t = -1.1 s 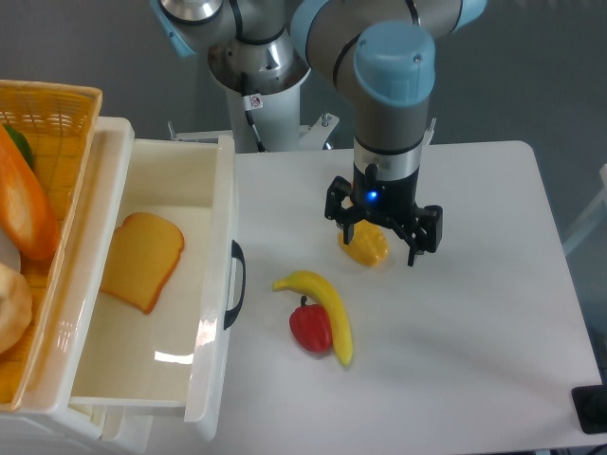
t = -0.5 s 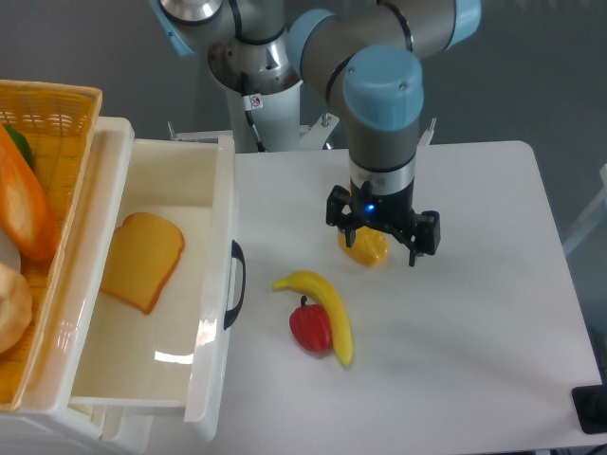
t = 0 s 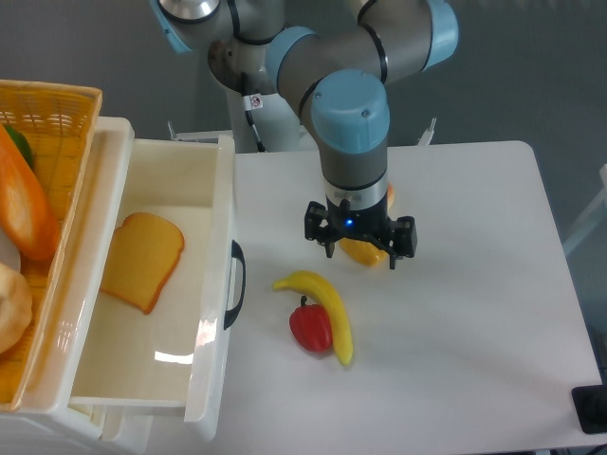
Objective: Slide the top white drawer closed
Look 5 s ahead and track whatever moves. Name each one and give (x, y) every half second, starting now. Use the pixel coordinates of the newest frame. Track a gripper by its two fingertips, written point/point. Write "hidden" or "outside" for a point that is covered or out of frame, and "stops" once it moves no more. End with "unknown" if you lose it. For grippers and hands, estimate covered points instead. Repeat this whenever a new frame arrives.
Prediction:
white drawer with black handle: (155, 278) (155, 278) (155, 278) (155, 278) (154, 278) (149, 278) (135, 277) (116, 276) (95, 275) (81, 275) (77, 275)
slice of bread: (142, 261) (142, 261) (142, 261) (142, 261) (141, 261) (138, 261) (124, 260) hidden hidden hidden hidden
gripper: (394, 262)/(336, 253) (371, 270)/(315, 260) (345, 284)/(289, 277) (323, 296)/(268, 288) (319, 298)/(264, 289) (315, 297)/(260, 288) (301, 299)/(246, 288) (276, 302)/(222, 288) (253, 304)/(198, 287) (245, 303)/(190, 285) (239, 303)/(185, 285)

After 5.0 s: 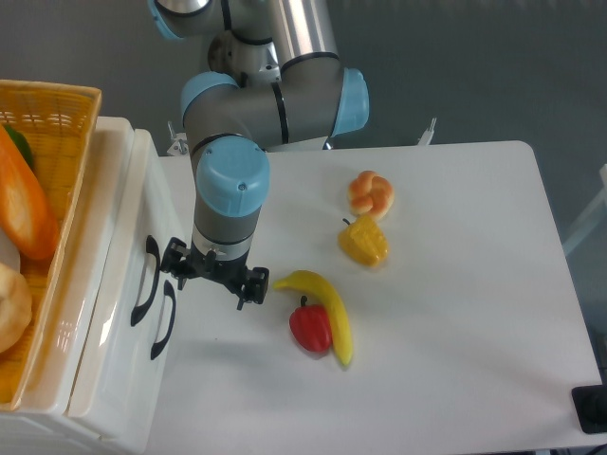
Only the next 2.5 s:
gripper: (239, 303)/(185, 285) (239, 303)/(184, 284) (234, 303)/(180, 284) (279, 304)/(222, 287) (371, 288)/(314, 267) (445, 239)/(389, 219)

